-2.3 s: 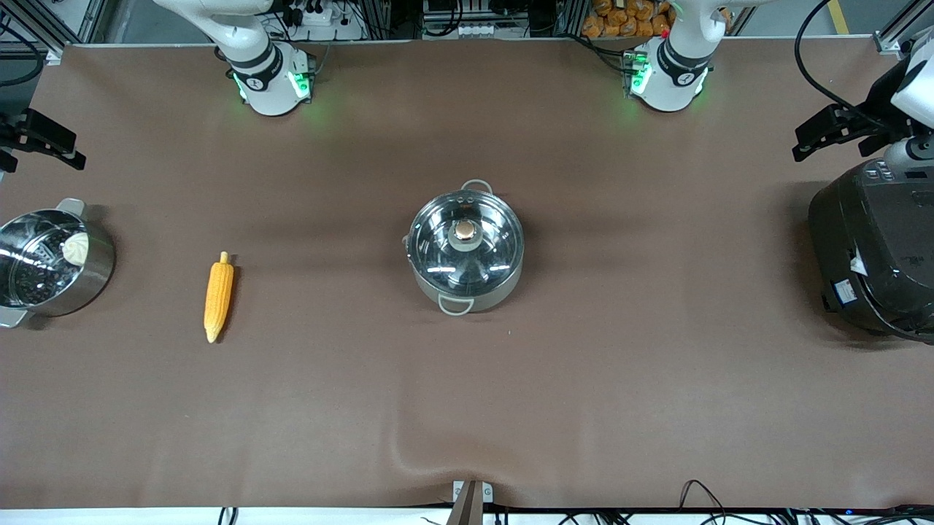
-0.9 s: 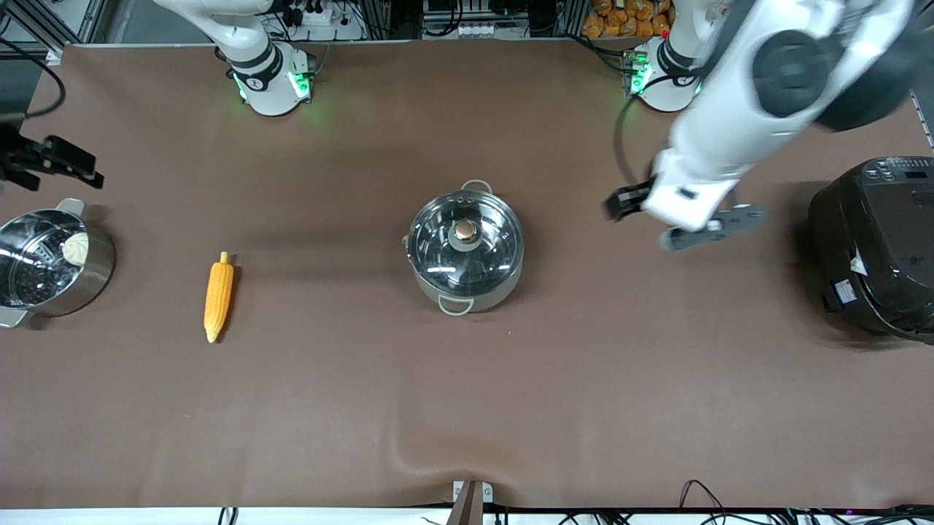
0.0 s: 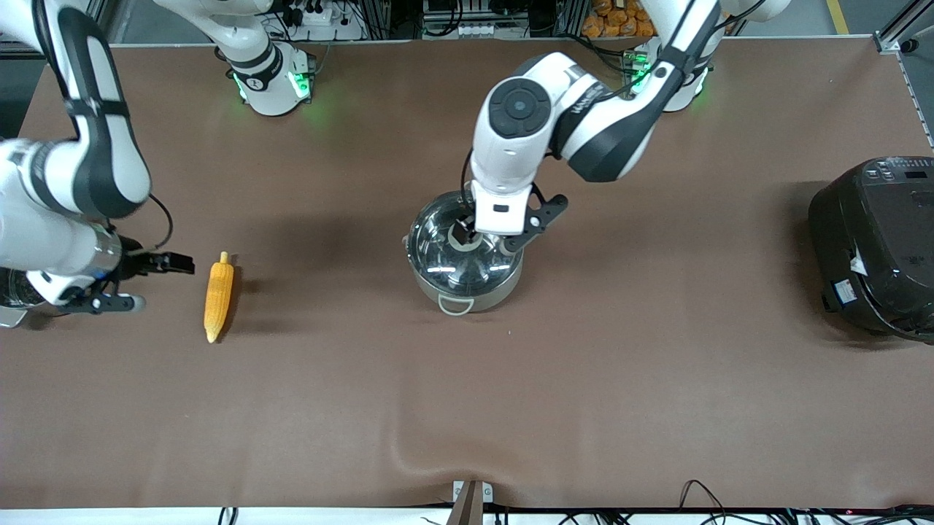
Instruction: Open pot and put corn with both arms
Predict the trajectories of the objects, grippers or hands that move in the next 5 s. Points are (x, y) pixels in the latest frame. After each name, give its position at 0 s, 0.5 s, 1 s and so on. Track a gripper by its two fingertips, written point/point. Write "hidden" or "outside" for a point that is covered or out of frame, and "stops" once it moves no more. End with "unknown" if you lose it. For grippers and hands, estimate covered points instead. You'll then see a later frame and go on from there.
yellow corn cob: (219, 298) (219, 298) (219, 298) (219, 298) (215, 298) (215, 291) (237, 282) (280, 276) (346, 270) (419, 264) (456, 256)
glass pot lid: (466, 241) (466, 241) (466, 241) (466, 241) (466, 241) (466, 241) (478, 233) (536, 222) (609, 226) (658, 241) (664, 253)
robot's left gripper: (468, 238)/(503, 209) (454, 244)/(485, 215) (450, 249)/(481, 221) (450, 252)/(481, 223) (452, 251)/(479, 226) (458, 247)/(474, 232) (460, 244)/(477, 229) (519, 218)/(541, 204) (643, 221)/(667, 211) (679, 247)/(700, 239) (657, 258)/(676, 252)
robot's right gripper: (147, 271)/(190, 270) (180, 284)/(219, 283) (197, 283)/(233, 282) (208, 282)/(229, 282) (210, 284)/(225, 283) (204, 272)/(220, 269) (228, 266)/(245, 261) (265, 262)/(281, 255) (341, 254)/(358, 245) (412, 251)/(427, 242) (430, 241)/(443, 233)

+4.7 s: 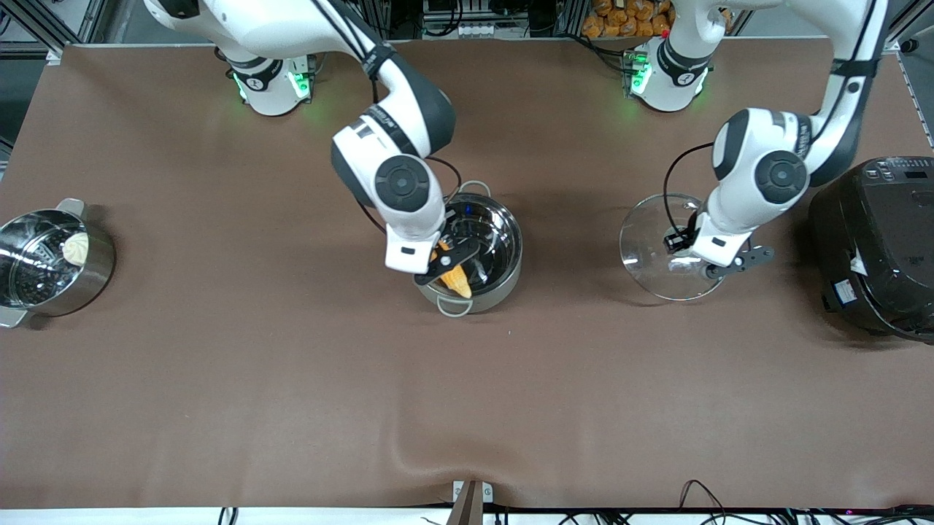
yellow corn cob: (445, 262) (461, 252) (465, 245) stops
glass pot lid: (676, 246) (657, 257) stops
robot's left gripper: (673, 250)/(693, 243) (654, 260)/(672, 254) (649, 264)/(680, 253) (688, 243)/(731, 228) (740, 226)/(792, 209) (785, 212)/(842, 200) (829, 202)/(890, 192) stops
robot's right gripper: (420, 248)/(435, 238) (435, 237)/(449, 229) (444, 234)/(458, 225) (434, 238)/(470, 219) (403, 259)/(443, 243) (294, 281)/(343, 273) (176, 282)/(226, 275) (117, 223)/(172, 218) (41, 184)/(100, 182) stops

